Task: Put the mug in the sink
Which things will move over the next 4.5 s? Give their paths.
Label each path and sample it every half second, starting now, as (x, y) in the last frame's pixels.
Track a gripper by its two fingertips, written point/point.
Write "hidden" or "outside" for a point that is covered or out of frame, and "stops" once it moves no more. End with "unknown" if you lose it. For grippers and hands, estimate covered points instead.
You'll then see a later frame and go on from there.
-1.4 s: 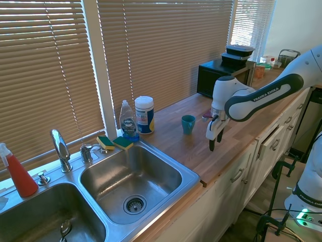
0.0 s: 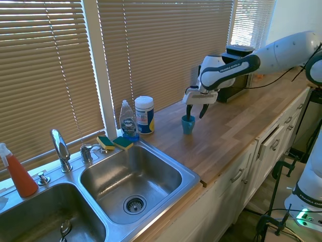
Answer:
teal mug: (188, 125) (188, 125) (188, 125) (188, 125) (188, 124) (186, 123) (176, 125) (155, 140) (141, 158) (127, 179)
gripper: (200, 119)/(188, 121) (200, 120)/(188, 120) (199, 124)/(187, 125) (197, 125)/(188, 126) (194, 125)/(190, 126) (191, 126)/(191, 126) (182, 122)/(182, 122) (163, 138)/(163, 138) (144, 158)/(144, 158) (131, 180)/(131, 180)

